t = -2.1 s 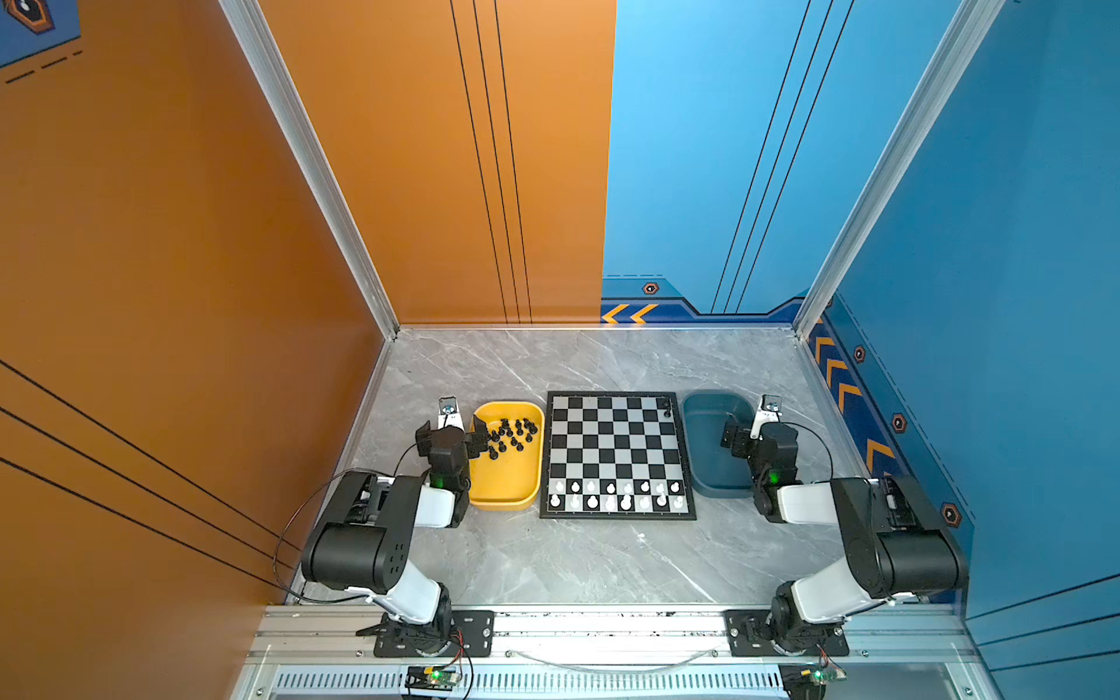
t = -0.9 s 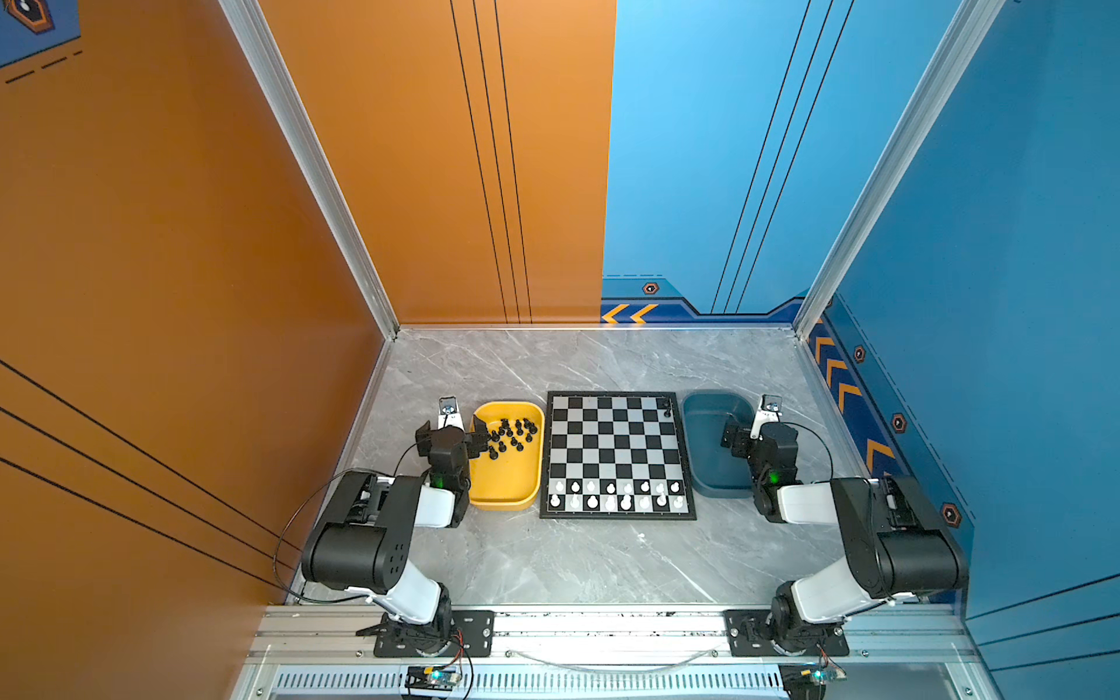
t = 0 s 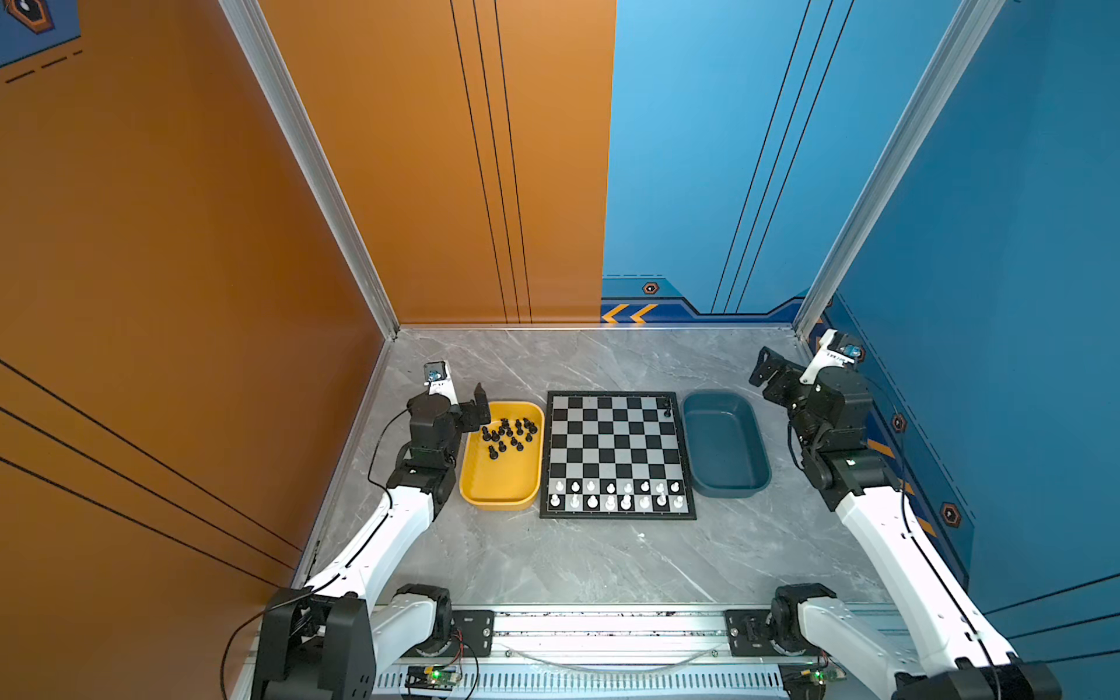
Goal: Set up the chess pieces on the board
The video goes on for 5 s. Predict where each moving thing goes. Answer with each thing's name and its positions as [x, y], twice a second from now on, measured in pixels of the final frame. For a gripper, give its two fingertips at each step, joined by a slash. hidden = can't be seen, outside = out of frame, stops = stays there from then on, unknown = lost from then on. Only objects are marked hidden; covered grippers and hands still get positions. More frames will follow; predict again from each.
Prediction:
robot's left gripper: [435, 392]/[480, 387] [460, 398]/[503, 393] [448, 428]/[492, 418] [457, 445]/[489, 437] [476, 452]/[495, 448] [477, 442]/[494, 439] [508, 422]/[521, 421] [522, 421]/[532, 421] [528, 421]/[533, 421] stops
robot's right gripper: [763, 350]/[810, 370] [718, 362]/[746, 383] [684, 362]/[702, 387] [680, 362]/[692, 389] [686, 364]/[701, 390] stops

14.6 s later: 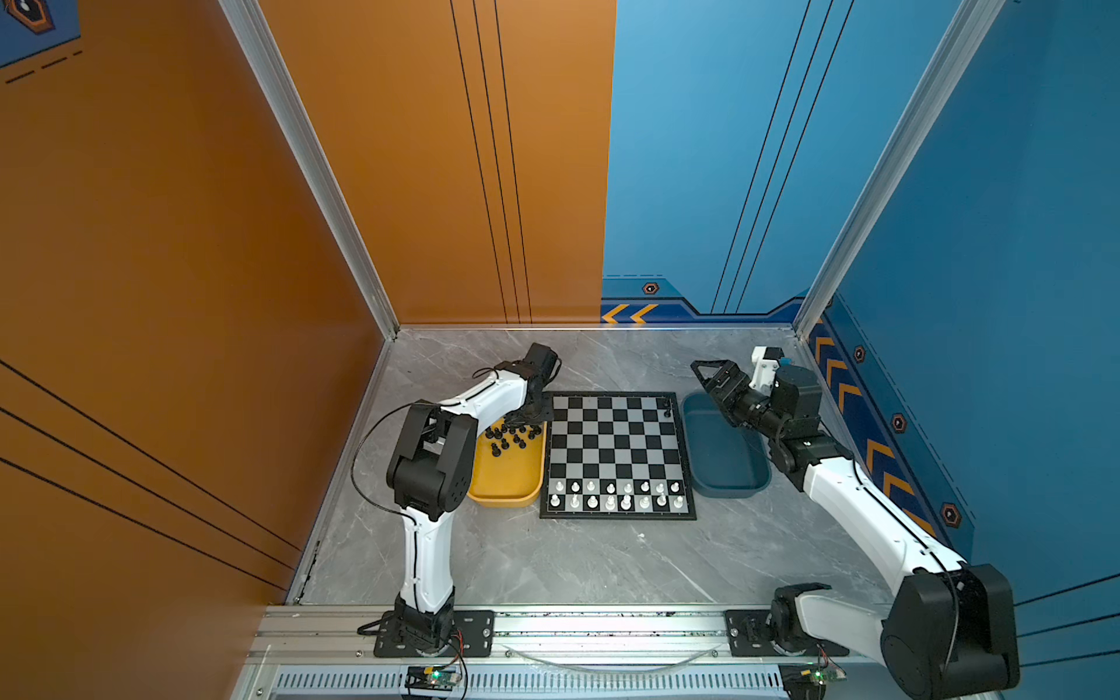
robot's left gripper: [533, 419]/[536, 419] [534, 421]/[536, 421] [533, 409]/[535, 409] [551, 382]/[554, 382] [625, 387]/[627, 387] [647, 394]/[649, 395] stops
robot's right gripper: [694, 364]/[711, 390] [695, 363]/[712, 389] [697, 362]/[713, 388] [699, 362]/[715, 388] [714, 363]/[730, 390] [720, 368]/[736, 396] stops

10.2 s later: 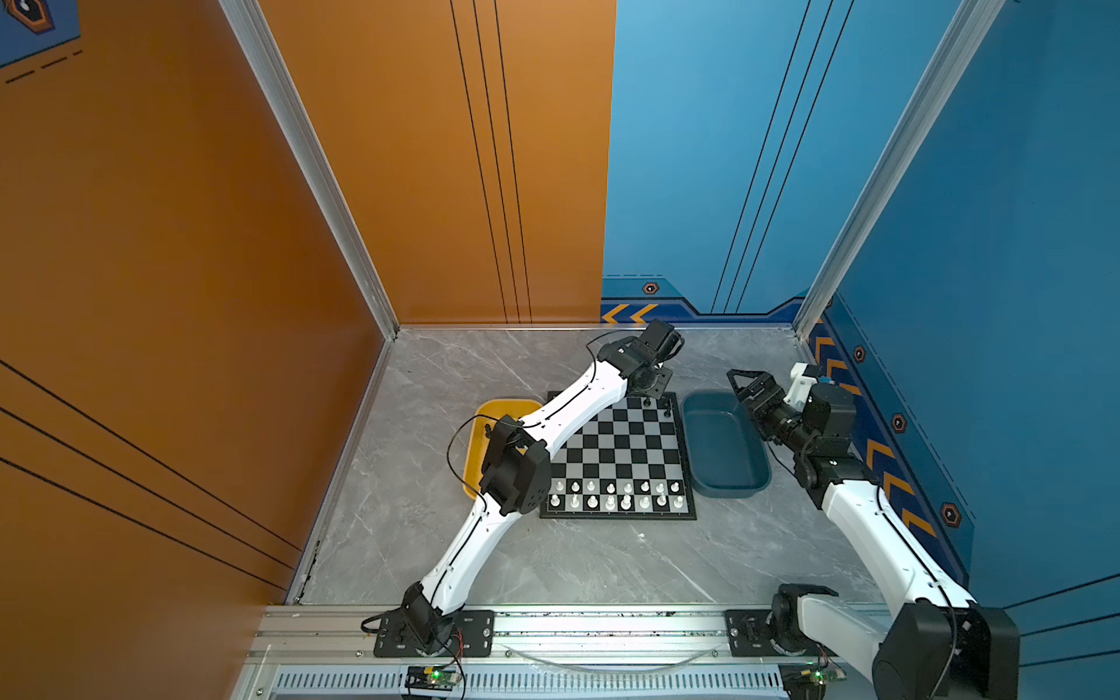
robot's left gripper: [642, 375]/[657, 382] [607, 373]/[623, 379] [539, 398]/[557, 400] [520, 412]/[535, 412] [523, 421]/[535, 420] [522, 426]/[532, 426] [524, 432]/[533, 431] stops
robot's right gripper: [730, 373]/[745, 401] [749, 373]/[767, 404] [772, 383]/[789, 421] [745, 385]/[760, 421] [741, 380]/[756, 416] stops

